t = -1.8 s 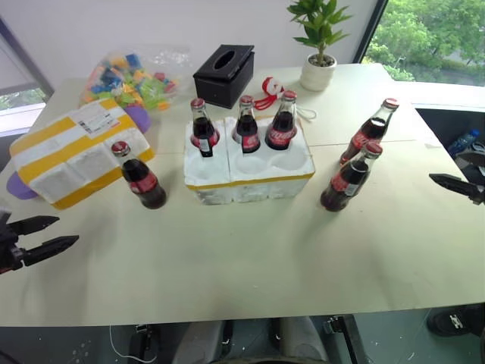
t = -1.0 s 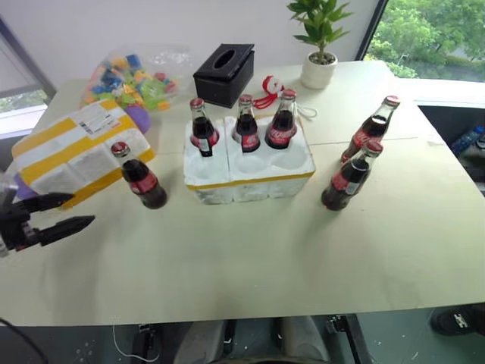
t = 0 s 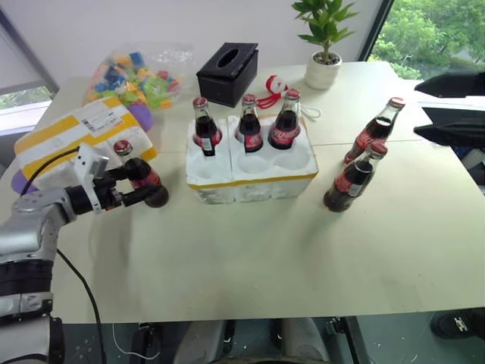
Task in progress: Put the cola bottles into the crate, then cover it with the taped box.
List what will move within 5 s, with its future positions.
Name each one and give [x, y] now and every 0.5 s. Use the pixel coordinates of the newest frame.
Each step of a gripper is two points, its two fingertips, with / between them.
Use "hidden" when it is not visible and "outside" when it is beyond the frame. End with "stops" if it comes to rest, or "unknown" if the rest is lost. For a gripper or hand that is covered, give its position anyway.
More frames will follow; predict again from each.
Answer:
glass cola bottle: [141, 177] [153, 185] [184, 137] [201, 135] [206, 145] [208, 151] stops
glass cola bottle: [350, 180] [350, 180] [350, 180] [350, 180] [350, 180] [350, 180] [347, 176] [352, 177] [359, 182] [357, 180] [375, 126]
left gripper: [145, 168]/[161, 187] [156, 178]/[170, 197] [187, 132]/[200, 159] [203, 131]/[214, 158] [211, 139]/[219, 166] [198, 144]/[202, 175] [192, 161]/[198, 195] [196, 174]/[206, 208] [196, 168]/[206, 203] [197, 165]/[207, 200] [193, 171]/[204, 203]
right gripper: [413, 130]/[414, 89] [401, 142]/[404, 101] [394, 138]/[403, 100] [400, 137]/[417, 104] [407, 138]/[435, 114] [398, 169]/[431, 153] [371, 188]/[404, 180] [349, 189]/[381, 182] [338, 185]/[370, 178] [329, 176]/[361, 173] [338, 125]/[367, 119]

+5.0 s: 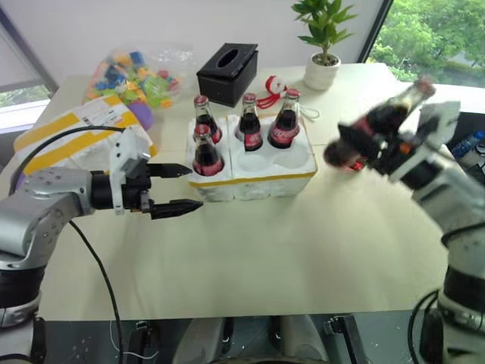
glass cola bottle: [375, 126] [276, 121] [266, 131] [257, 142] [249, 150] stops
glass cola bottle: [368, 136] [368, 136] [368, 136] [368, 136] [368, 136] [368, 136] [368, 136] [363, 99] [325, 100] [314, 120] [302, 140]
left gripper: [193, 171]/[204, 203] [191, 162]/[206, 195] [199, 161]/[213, 195] [208, 160]/[220, 195] [215, 160]/[225, 196] [216, 159]/[227, 195] [216, 158]/[227, 194] [214, 158]/[226, 193] [200, 154]/[214, 188] [167, 147]/[186, 180] [134, 140]/[158, 172]
right gripper: [338, 125]/[367, 119] [243, 128]/[271, 114] [288, 140]/[320, 131] [333, 151]/[368, 149] [371, 160]/[408, 162] [358, 143]/[391, 145] [348, 135]/[377, 134] [334, 100]/[364, 97] [308, 101]/[337, 93] [329, 112]/[355, 99] [350, 124]/[373, 105]

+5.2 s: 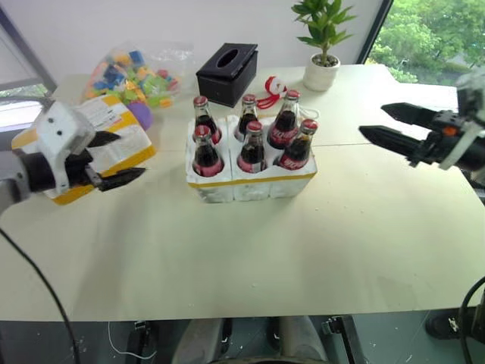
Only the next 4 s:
white foam box with yellow tape: [83, 149] [83, 149] [83, 149] [83, 149] [118, 118] [162, 79] [215, 70] [247, 98] [253, 119]
left gripper: [121, 137]/[146, 169] [61, 146]/[88, 172] [43, 160]/[64, 180] [24, 174]/[39, 187] [48, 145]/[60, 158] [76, 106]/[87, 121] [119, 85]/[126, 102] [161, 110]/[164, 125] [172, 121]/[174, 137]
right gripper: [358, 128]/[380, 107] [374, 131]/[396, 109] [383, 131]/[405, 106] [392, 131]/[414, 103] [391, 136]/[414, 111] [389, 144]/[413, 122] [386, 150]/[411, 131] [384, 152]/[410, 136] [385, 154]/[411, 138]

